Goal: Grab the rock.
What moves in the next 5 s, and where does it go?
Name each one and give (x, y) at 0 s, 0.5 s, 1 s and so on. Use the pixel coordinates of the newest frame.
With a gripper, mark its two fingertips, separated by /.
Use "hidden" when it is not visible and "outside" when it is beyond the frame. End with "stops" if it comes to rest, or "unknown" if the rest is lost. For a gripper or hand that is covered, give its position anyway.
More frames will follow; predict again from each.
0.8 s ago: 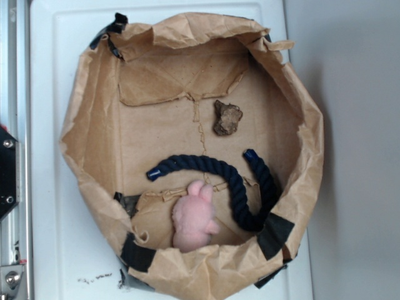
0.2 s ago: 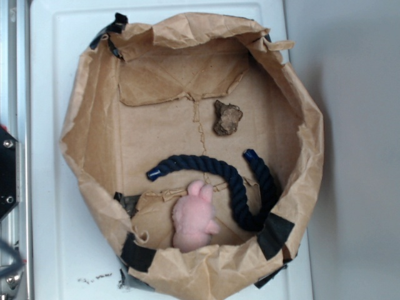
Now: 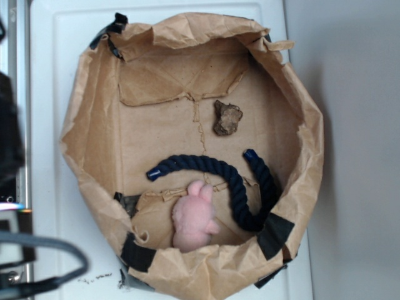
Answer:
dark blue rope: (229, 182) (229, 182) (229, 182) (229, 182) (229, 181) (229, 181) (230, 181) (231, 181) (236, 178) (236, 174) (234, 174)
robot's right gripper: (23, 146)/(26, 250) (135, 167)/(142, 259) (135, 166)/(142, 259) (164, 168)/(177, 248) (213, 166)/(227, 230) (221, 125)/(232, 184) (217, 110)/(231, 167) (210, 135)/(233, 187) (222, 148)/(249, 195) (234, 146)/(263, 193) (225, 122)/(254, 169)

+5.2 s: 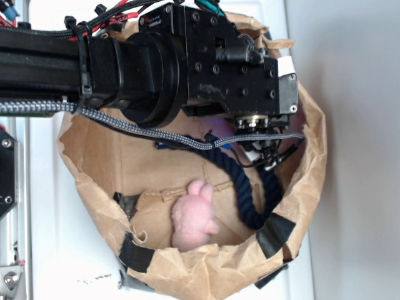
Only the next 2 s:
robot's right gripper: (226, 120)/(256, 166) (234, 126)/(263, 170) (235, 148)/(259, 184) (225, 153)/(246, 191) (176, 118)/(188, 175)

